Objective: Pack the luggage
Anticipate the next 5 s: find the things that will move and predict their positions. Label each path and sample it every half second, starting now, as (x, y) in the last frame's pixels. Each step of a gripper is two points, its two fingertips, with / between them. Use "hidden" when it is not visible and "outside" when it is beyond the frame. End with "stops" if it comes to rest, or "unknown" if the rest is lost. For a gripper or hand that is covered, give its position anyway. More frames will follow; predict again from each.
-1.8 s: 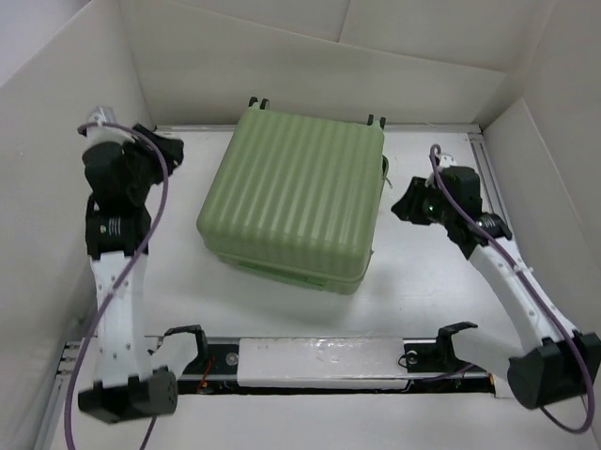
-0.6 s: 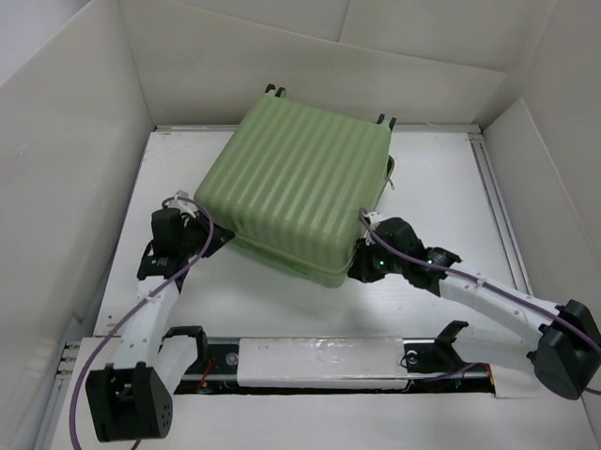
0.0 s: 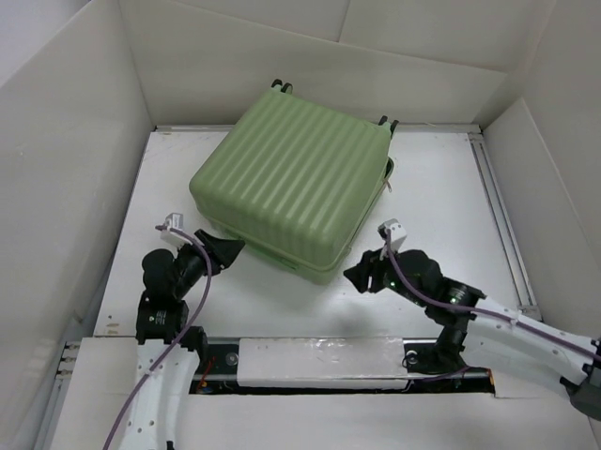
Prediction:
green ribbed suitcase: (294, 183) (294, 183) (294, 183) (294, 183) (295, 180) (300, 177) (308, 175) (311, 174) (315, 177) (318, 182) (317, 185)
robot's left gripper: (231, 245)/(242, 241) (238, 264)/(249, 253) (240, 256)/(250, 247) (265, 257)/(279, 252) (266, 253)/(274, 248) (268, 249)/(275, 245) (279, 247)/(286, 243) (282, 248)/(288, 244) (295, 255)/(302, 252) (298, 263)/(311, 261) (260, 185)/(282, 174)
robot's right gripper: (343, 271)/(355, 265) (353, 253)/(364, 247) (349, 255)/(358, 246) (344, 258)/(351, 250) (343, 250)/(346, 246) (340, 253)/(340, 253) (317, 275)/(317, 275) (309, 268)/(309, 268) (310, 266)/(310, 266) (309, 282)/(326, 273) (386, 200)/(386, 200)

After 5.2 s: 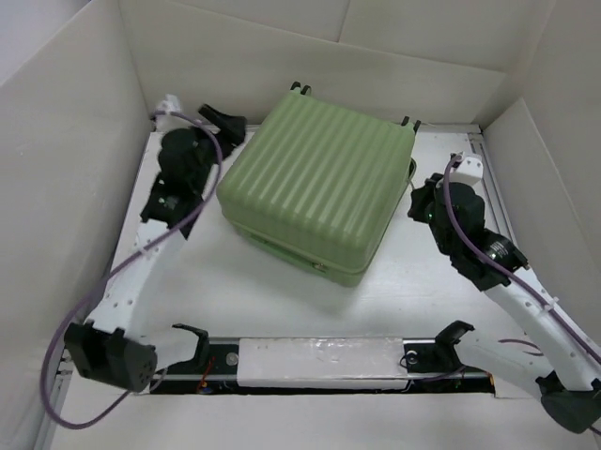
green ribbed suitcase: (317, 185) (317, 185) (306, 182) (300, 182) (313, 180) (316, 179) stops
robot's left gripper: (223, 135)/(244, 119) (222, 185)/(234, 167) (220, 188)/(227, 172) (221, 205)/(232, 194) (239, 211)/(258, 200) (240, 257)/(254, 247) (249, 247)/(255, 241) (250, 242)/(255, 237) (250, 242)/(255, 237) (252, 239)/(258, 234) (254, 235)/(258, 232)
robot's right gripper: (415, 190)/(415, 190) (400, 215)/(400, 215) (382, 193)/(382, 193) (374, 171)/(375, 170) (391, 192)/(391, 192) (370, 252)/(372, 252) (371, 241)/(381, 237) (371, 238)/(384, 234) (375, 233)/(376, 232) (369, 239)/(369, 239) (314, 258)/(314, 258)

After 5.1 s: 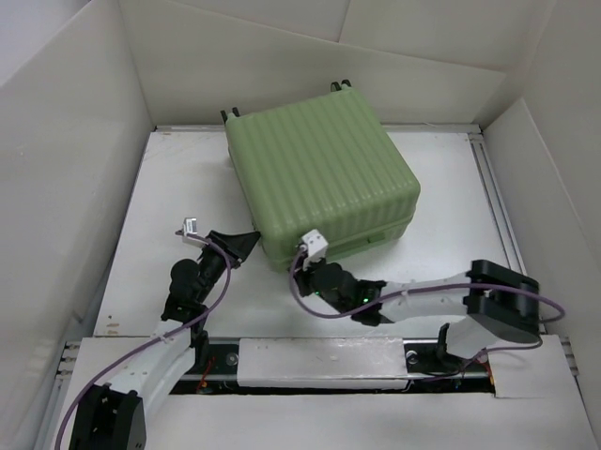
green ribbed suitcase: (320, 178) (323, 177) (333, 180) (337, 188) (340, 193) (340, 193) (340, 193) (339, 193) (326, 184) (316, 186) (316, 186)
robot's left gripper: (255, 235)/(259, 233) (260, 234)/(264, 232) (290, 253)/(295, 253) (287, 242)/(306, 243) (222, 173)/(242, 158) (221, 173)/(235, 152) (236, 167)/(240, 144) (242, 153)/(241, 139) (224, 165)/(223, 151) (209, 191)/(215, 177) (210, 195)/(217, 180)
robot's right gripper: (288, 269)/(288, 269) (267, 266)/(267, 266) (292, 275)/(292, 275) (322, 298)/(322, 298) (320, 331)/(334, 316) (342, 319)/(359, 307) (378, 282)/(391, 281) (397, 252)/(402, 252) (393, 222)/(397, 222) (393, 219)/(400, 218) (370, 272)/(377, 269)

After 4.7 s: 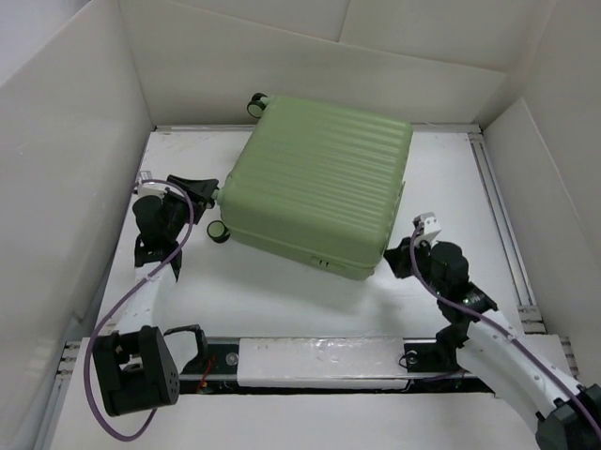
green ribbed suitcase: (316, 187) (316, 186) (316, 186) (319, 185) (327, 180) (333, 185) (353, 187) (352, 187) (365, 193) stops
robot's left gripper: (209, 195)/(216, 181) (211, 194)/(217, 179) (211, 195)/(217, 181) (212, 197)/(218, 183) (232, 206)/(239, 197) (242, 219)/(250, 212) (274, 229)/(282, 223) (274, 232)/(282, 225) (294, 245)/(308, 242) (275, 209)/(300, 202) (225, 170)/(242, 148)
robot's right gripper: (383, 251)/(383, 251) (361, 286)/(371, 281) (363, 273)/(374, 266) (365, 271)/(365, 271) (402, 250)/(402, 250) (360, 263)/(360, 263) (298, 271)/(298, 271) (289, 269)/(289, 269) (303, 287)/(313, 280) (326, 298)/(346, 287) (336, 303)/(356, 293)

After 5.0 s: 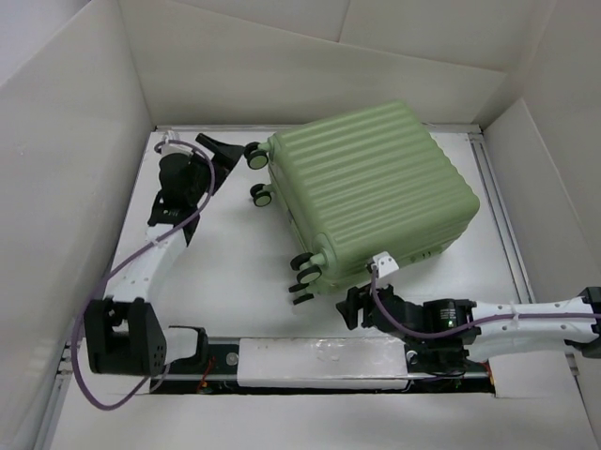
green ribbed suitcase: (369, 195) (369, 195) (363, 195) (349, 190) (333, 179) (329, 176) (330, 175) (332, 173) (332, 174) (328, 173) (322, 170)
robot's left gripper: (226, 169)/(243, 147) (251, 156)/(263, 136) (255, 146)/(259, 135) (224, 179)/(228, 169) (221, 197)/(228, 188) (221, 197)/(228, 188) (222, 191)/(229, 181) (223, 190)/(230, 180) (222, 190)/(230, 181) (223, 202)/(230, 194) (232, 213)/(239, 208)
robot's right gripper: (337, 303)/(358, 293) (350, 293)/(373, 285) (395, 262)/(397, 262) (397, 232)/(397, 232) (389, 236)/(397, 234) (384, 245)/(394, 242) (380, 259)/(394, 254) (373, 271)/(385, 266) (374, 256)/(376, 255) (378, 259)/(378, 259) (390, 241)/(390, 241)

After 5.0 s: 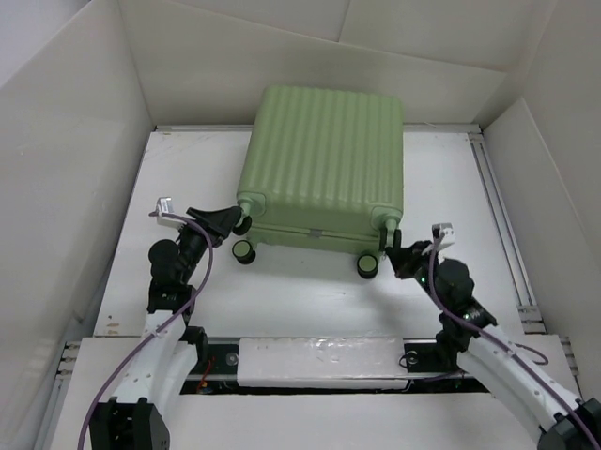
green ribbed suitcase: (322, 171) (324, 175) (318, 170) (324, 171) (330, 173) (332, 173) (339, 165) (344, 160) stops
robot's left gripper: (232, 212)/(239, 207) (223, 208)/(229, 201) (222, 208)/(229, 202) (238, 215)/(244, 211) (249, 223)/(254, 221) (255, 222)/(262, 219) (280, 228)/(291, 227) (298, 225)/(322, 226) (309, 228)/(324, 228) (310, 229)/(325, 229) (315, 230)/(331, 231)
robot's right gripper: (384, 249)/(384, 249) (350, 265)/(350, 265) (319, 243)/(319, 243) (252, 244)/(252, 244) (230, 262)/(230, 262) (334, 231)/(346, 229) (407, 200)/(417, 201) (396, 210)/(399, 209) (323, 254)/(331, 247) (320, 241)/(329, 236) (321, 240)/(321, 240)

